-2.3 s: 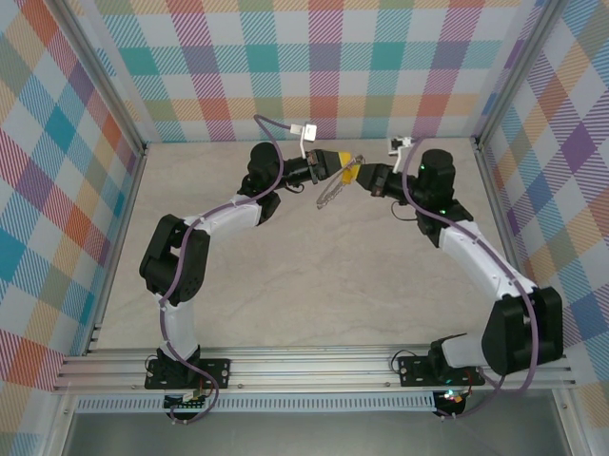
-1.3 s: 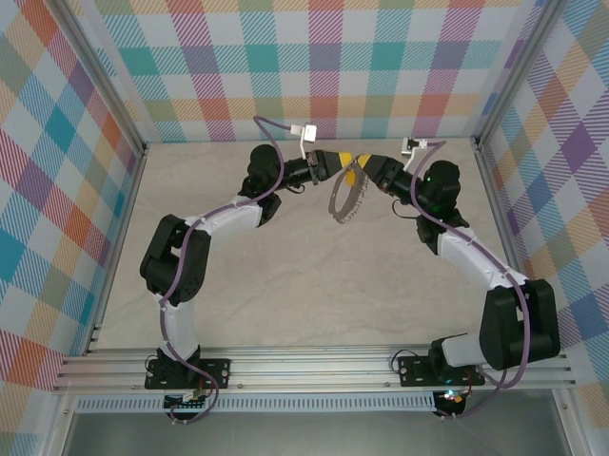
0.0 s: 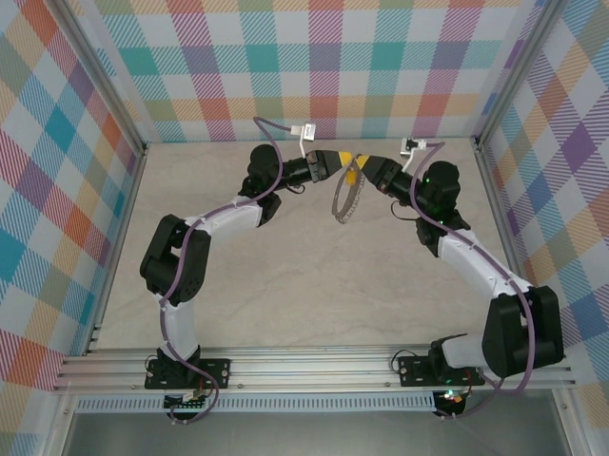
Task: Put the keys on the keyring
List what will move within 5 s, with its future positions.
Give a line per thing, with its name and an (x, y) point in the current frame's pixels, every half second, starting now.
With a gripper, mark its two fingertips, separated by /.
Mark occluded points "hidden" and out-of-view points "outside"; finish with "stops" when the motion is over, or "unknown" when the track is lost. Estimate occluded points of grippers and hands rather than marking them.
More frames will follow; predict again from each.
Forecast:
key with yellow tag: (352, 175) (351, 175) (352, 175) (352, 175) (352, 174) (351, 174) (346, 177) (342, 179) (341, 182) stops
robot's left gripper: (351, 156)/(351, 156) (351, 157)/(351, 157) (351, 157)/(351, 157) (351, 157)/(351, 157) (351, 157)/(351, 157) (351, 156)/(351, 156) (347, 152)/(349, 153) (332, 152)/(336, 155) (336, 161)/(339, 163) (340, 164)/(342, 166) (345, 168)/(347, 169)
robot's right gripper: (358, 159)/(361, 162) (354, 155)/(357, 157) (355, 156)/(357, 158) (357, 157)/(359, 159) (353, 161)/(356, 163) (353, 159)/(354, 160) (355, 156)/(355, 156) (351, 163)/(351, 163) (347, 172)/(347, 172) stops

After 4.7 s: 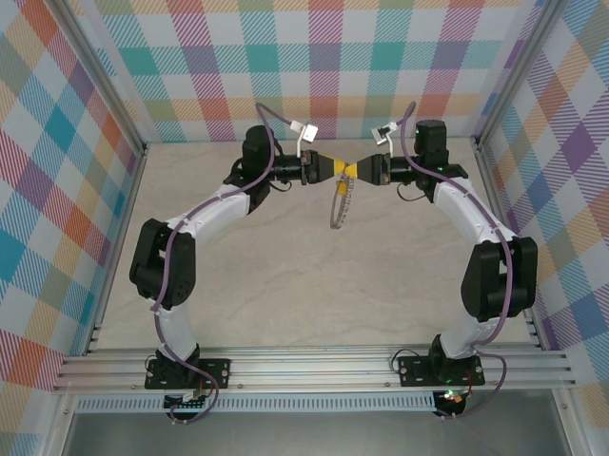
metal key organizer with rings: (342, 199) (341, 201) (343, 202) (341, 197) (339, 193) (342, 194) (344, 194) (347, 189) (346, 186) stops
key with yellow tag: (343, 185) (344, 185) (348, 183) (350, 181) (347, 179) (345, 179) (350, 178) (351, 174) stops
robot's left gripper: (343, 165)/(344, 166) (345, 168)/(346, 170) (346, 166)/(346, 166) (350, 162)/(350, 162) (351, 159)/(351, 159) (352, 159)/(352, 159) (352, 159)/(352, 159) (355, 154)/(355, 154) (351, 151)/(351, 151) stops
robot's right gripper: (346, 172)/(346, 172) (347, 170)/(347, 170) (348, 168)/(349, 169) (366, 175)/(370, 176) (352, 180)/(358, 181) (351, 176)/(356, 177) (353, 180)/(358, 179) (349, 180)/(352, 180) (349, 175)/(349, 175) (342, 173)/(343, 173) (359, 171)/(362, 171)

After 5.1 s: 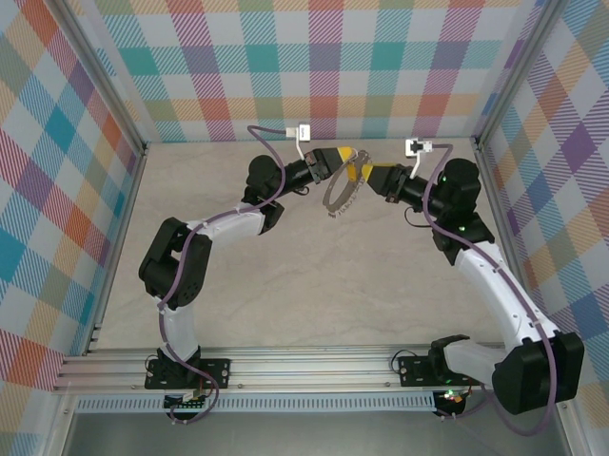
metal key organizer with rings: (346, 183) (346, 183) (347, 184) (348, 184) (347, 184) (350, 188) (352, 191) (349, 192) (348, 195) (353, 194) (353, 197)
robot's left gripper: (351, 150)/(351, 150) (351, 150)/(351, 150) (351, 150)/(351, 150) (351, 151)/(351, 151) (351, 152)/(351, 152) (352, 154)/(352, 154) (353, 159)/(353, 159) (351, 158)/(351, 158) (352, 162)/(352, 162) stops
robot's right gripper: (363, 168)/(367, 167) (359, 176)/(365, 176) (352, 179)/(359, 179) (346, 175)/(352, 174) (346, 173)/(347, 173) (352, 180)/(352, 180) (359, 182)/(359, 182) (362, 178)/(362, 178) (363, 176)/(363, 176) (364, 173)/(364, 173) (361, 183)/(361, 183)

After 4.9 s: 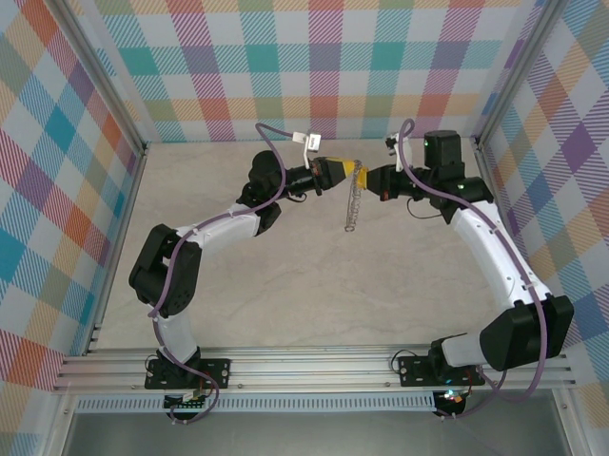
metal key organizer with rings: (354, 197) (349, 199) (348, 197) (349, 202) (350, 208) (348, 216) (337, 188) (326, 200) (320, 217) stops
key with yellow tag: (363, 177) (356, 186) (359, 180) (358, 184) (357, 188) (354, 189) (342, 177) (329, 210) (316, 241) (304, 245) (300, 245)
robot's left gripper: (354, 165)/(354, 165) (354, 166)/(354, 166) (354, 166)/(354, 166) (354, 166)/(354, 166) (353, 164)/(356, 165) (341, 155)/(347, 157) (317, 146)/(324, 147) (316, 147)/(323, 147) (312, 147)/(319, 147) (310, 154)/(318, 154) (266, 158)/(290, 158)
robot's right gripper: (362, 178)/(363, 178) (356, 187)/(356, 187) (360, 181)/(360, 181) (362, 181)/(362, 181) (359, 187)/(359, 187) (355, 190)/(355, 190) (340, 153)/(340, 153) (333, 229)/(333, 229) (317, 235)/(317, 235) (304, 251)/(319, 256) (329, 221)/(352, 224)

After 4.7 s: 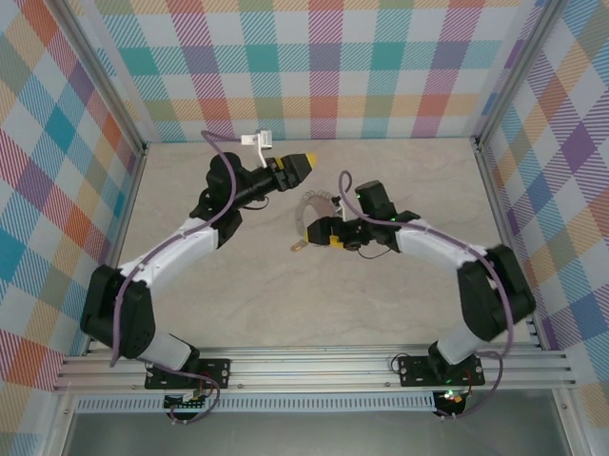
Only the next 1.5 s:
robot's left gripper: (301, 159)/(314, 158) (233, 171)/(264, 169) (190, 229)/(226, 226) (191, 234)/(223, 230)
robot's right gripper: (306, 238)/(326, 242) (362, 206)/(390, 210) (407, 221)/(440, 229) (415, 214)/(448, 219)

